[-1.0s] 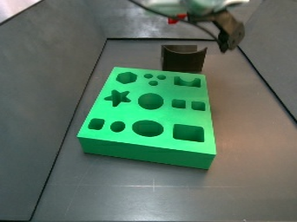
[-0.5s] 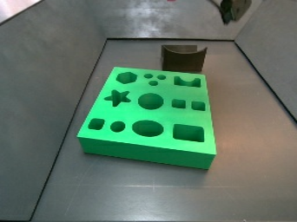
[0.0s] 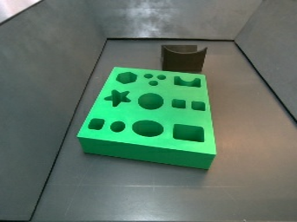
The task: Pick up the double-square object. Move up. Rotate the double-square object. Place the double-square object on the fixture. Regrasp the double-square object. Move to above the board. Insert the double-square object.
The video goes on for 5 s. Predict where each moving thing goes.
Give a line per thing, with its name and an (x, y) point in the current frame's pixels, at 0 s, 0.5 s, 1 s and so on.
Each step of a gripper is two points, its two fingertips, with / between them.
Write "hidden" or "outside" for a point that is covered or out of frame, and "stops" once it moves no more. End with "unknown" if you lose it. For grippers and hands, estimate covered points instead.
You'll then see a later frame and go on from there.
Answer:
red double-square object: hidden hidden hidden hidden hidden (162, 4) (167, 14) (175, 30) (177, 43) (180, 56) (183, 67)
gripper: outside outside outside outside outside outside (186, 8)/(156, 3) (180, 36)/(157, 27) (176, 50)/(160, 39) (169, 65)/(161, 52) (170, 72)/(168, 59)

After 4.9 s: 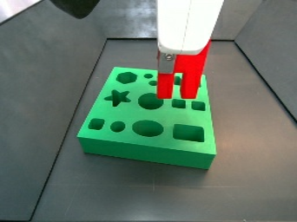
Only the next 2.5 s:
red double-square object: (182, 66) (185, 71) (187, 77) (189, 82) (189, 89) (189, 95)
gripper: (167, 73)/(165, 60) (179, 76)/(179, 65) (177, 81)/(178, 69) (177, 88)/(178, 77) (181, 90)/(181, 80) (176, 103)/(176, 92)

